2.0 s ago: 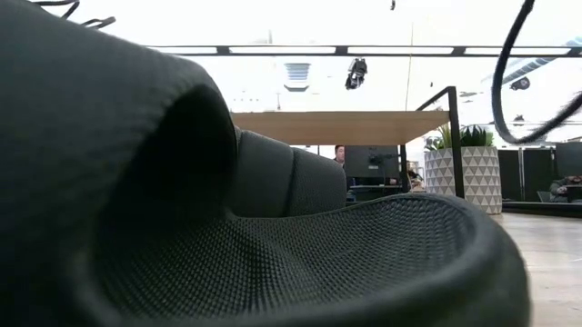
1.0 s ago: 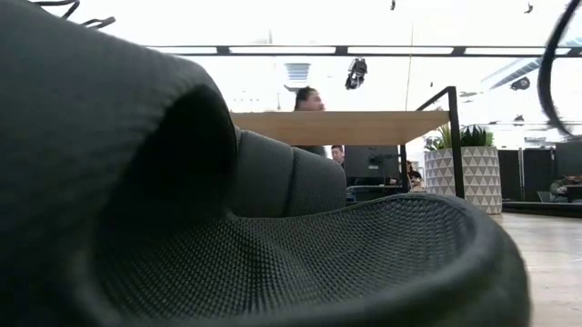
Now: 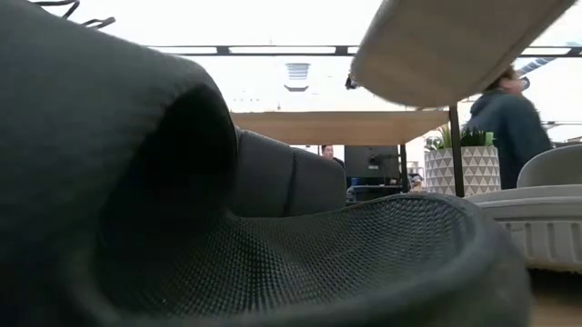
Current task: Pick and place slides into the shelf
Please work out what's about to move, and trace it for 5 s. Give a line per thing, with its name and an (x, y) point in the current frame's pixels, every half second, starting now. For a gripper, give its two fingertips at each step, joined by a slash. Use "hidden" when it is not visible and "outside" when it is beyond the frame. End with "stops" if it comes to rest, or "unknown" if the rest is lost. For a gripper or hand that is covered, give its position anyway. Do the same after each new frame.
beige slide sandal: (459, 36) (420, 109) (446, 147) (446, 168) (446, 189) (446, 202) stops
right gripper: outside (400, 114)/(393, 109) (420, 150)/(411, 145) (436, 152)/(427, 144) (451, 153)/(443, 142) (460, 154)/(452, 141) outside outside outside outside outside

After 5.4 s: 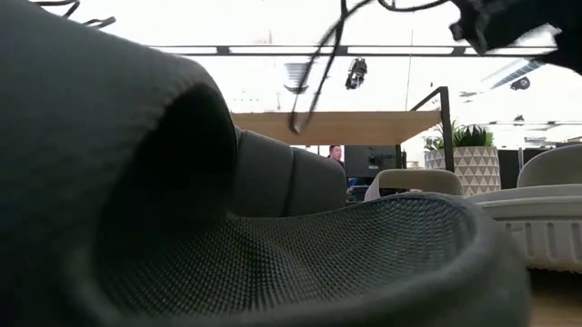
beige slide sandal: (446, 202) (446, 202) (443, 202) (431, 202) (432, 202) (436, 203) (441, 204) (454, 202) stops
beige slide sandal: (553, 213) (558, 207) (554, 164) (494, 68) (326, 36) (340, 57) (354, 78) (346, 90) (301, 102) (307, 137) (298, 127)
right gripper: outside (580, 186)/(571, 182) (580, 177)/(573, 173) outside outside outside outside (341, 95)/(332, 91) (319, 124)/(312, 120) (330, 157)/(323, 153) (322, 149)/(314, 144)

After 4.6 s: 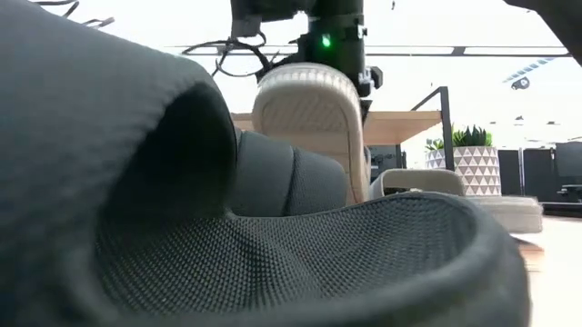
beige slide sandal: (311, 145) (295, 123) (320, 150) (322, 178) (323, 195) stops
right gripper: (335, 163)/(327, 159) (318, 145)/(311, 141) (333, 168)/(326, 163) (348, 166)/(341, 158) (357, 164)/(350, 154) outside outside outside outside outside outside

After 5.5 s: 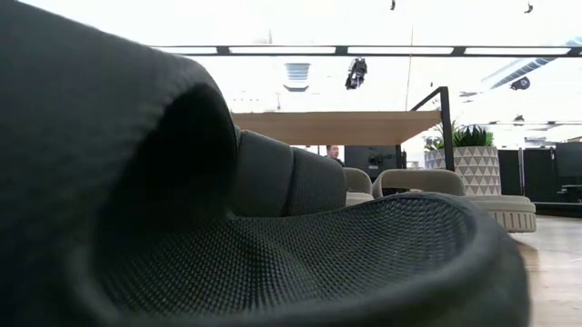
black slide sandal: (205, 204) (205, 204) (205, 204) (205, 204) (205, 204) (205, 204) (205, 204) (205, 204) (205, 204) (184, 178) (134, 111)
right gripper: outside outside outside outside outside (306, 29)/(266, 7) (319, 23)/(308, 18) (376, 22)/(363, 17) outside (359, 107)/(400, 114) outside

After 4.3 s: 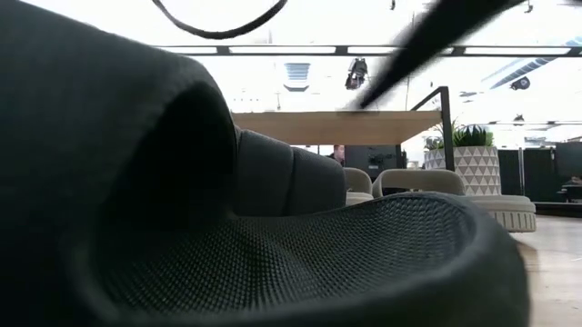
black slide sandal: (205, 204) (154, 138) (103, 72) (64, 34) (41, 39) (18, 43) (43, 56) (100, 73) (81, 114) (75, 123) (73, 123)
right gripper: (359, 107)/(400, 114) outside outside outside outside outside outside (114, 59)/(105, 50) (53, 59)/(40, 46) (46, 49)/(25, 48) (53, 36)/(23, 41)

